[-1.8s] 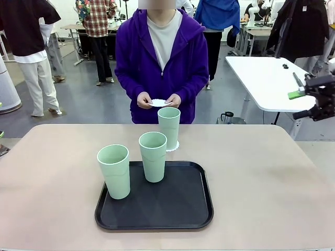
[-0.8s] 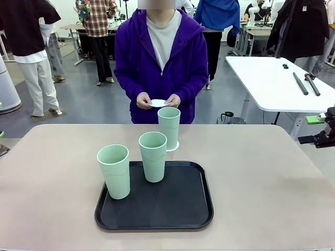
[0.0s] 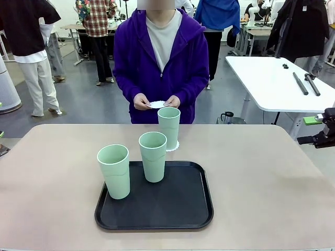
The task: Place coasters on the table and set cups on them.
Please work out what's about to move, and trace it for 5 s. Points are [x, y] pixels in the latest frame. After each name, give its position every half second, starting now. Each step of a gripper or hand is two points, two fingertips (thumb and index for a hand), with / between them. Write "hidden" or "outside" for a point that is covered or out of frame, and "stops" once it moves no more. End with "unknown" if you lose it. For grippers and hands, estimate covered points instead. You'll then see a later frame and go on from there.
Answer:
white scalloped coaster: [157, 105] [124, 121] [91, 137] [65, 151] stops
white scalloped coaster: [158, 105] [161, 103] [165, 102] [166, 102] [160, 106] [155, 109] [153, 108] [153, 108] [158, 107] [161, 108] [163, 109]
hand on the left: [150, 105]/[151, 108] [119, 121]/[116, 122] [88, 137]/[81, 135] [72, 146]/[63, 143] [116, 125]/[113, 126] [151, 108]/[152, 113] [149, 109]/[149, 113] [149, 109]/[149, 112] [153, 108]/[152, 112] [156, 109]/[155, 112] [159, 109]/[157, 113]
hand on the right: [164, 104]/[165, 107] [167, 103]/[166, 106] [169, 101]/[166, 105] [170, 101]/[166, 105] [164, 105]/[163, 109] [158, 108]/[160, 112] [155, 108]/[158, 111] [157, 107]/[159, 110] [163, 106]/[165, 110] [168, 106]/[169, 110] [171, 107]/[172, 111]
robot's left gripper: [0, 108]/[3, 135] [0, 108]/[3, 135] [0, 108]/[3, 135] [0, 108]/[3, 135] [0, 108]/[3, 135] [0, 108]/[3, 135] [1, 108]/[3, 134] [28, 108]/[23, 119] [55, 131]/[49, 123] [68, 152]/[64, 139] [68, 148]/[63, 136]

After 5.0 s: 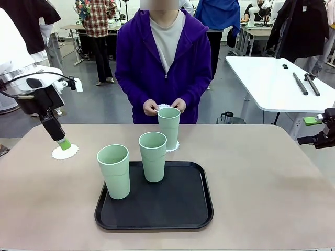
robot's left gripper: [68, 148]/[63, 136] [66, 126]/[72, 118] [70, 147]/[82, 135] [82, 167]/[93, 152] [82, 167]/[93, 152] [84, 170]/[95, 155] [91, 178]/[103, 163] [93, 181]/[106, 165] [98, 184]/[112, 167] [102, 186]/[115, 170] [108, 188]/[121, 172]

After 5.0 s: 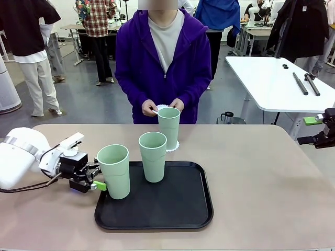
light green cup: [115, 172] [115, 172] [115, 171] [114, 166] [106, 135] [97, 105] [85, 103] [55, 98] [48, 98] [44, 98] [47, 104]
robot's left gripper: [108, 188]/[121, 172] [113, 189]/[126, 173] [126, 186]/[129, 181] [119, 190]/[130, 174] [113, 156]/[121, 144] [105, 123]/[114, 111] [104, 126]/[113, 113] [68, 115]/[72, 105] [55, 112]/[57, 103] [56, 112]/[58, 104] [57, 115]/[59, 107]

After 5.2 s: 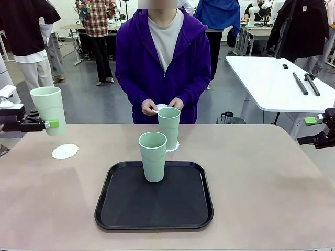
light green cup: [50, 110] [52, 121] [54, 129] [57, 132] [58, 134] stops
robot's left gripper: [59, 123]/[62, 115] [60, 136]/[64, 128] [62, 143]/[67, 133] [64, 145]/[69, 135] [66, 146]/[70, 137] [64, 148]/[70, 137] [64, 148]/[69, 137] [59, 151]/[65, 139] [51, 151]/[58, 138] [33, 140]/[35, 127] [24, 129]/[19, 116]

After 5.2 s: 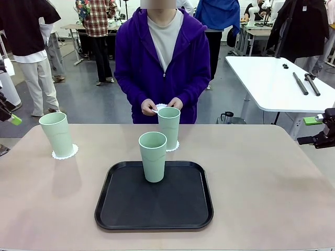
robot's left gripper: [19, 123]/[14, 109] [22, 129]/[18, 116] [22, 138]/[18, 123] [22, 136]/[18, 122] [22, 136]/[14, 124] [8, 154]/outside [5, 151]/outside outside outside outside outside

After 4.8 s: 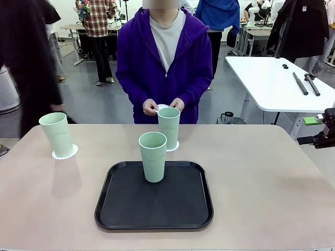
white scalloped coaster: [163, 109] [165, 108] [189, 112] [252, 139] [262, 148] stops
hand on the left: [158, 109]/[157, 113] [159, 109]/[157, 112] [163, 105]/[161, 110] [164, 103]/[163, 106] [161, 104]/[161, 108] [160, 109]/[160, 114] [150, 109]/[150, 116] [148, 110]/[149, 116] [148, 110]/[149, 117] [155, 115]/[157, 121] outside
hand on the right: [170, 106]/[171, 110] [172, 106]/[173, 110] [195, 111]/[193, 113] [248, 132]/[252, 132] [256, 139]/[261, 138] [174, 110]/[173, 116] [143, 112]/[139, 120] [141, 113]/[138, 121] [142, 113]/[139, 121] [150, 114]/[148, 122] outside
robot's right gripper: [299, 141]/[304, 122] [299, 141]/[304, 122] [299, 141]/[304, 122] [299, 141]/[304, 122] [299, 141]/[304, 122] [299, 141]/[304, 122] [298, 141]/[304, 122] [270, 114]/[272, 104] [231, 118]/[228, 124] [204, 135]/[200, 148] [204, 135]/[200, 149]

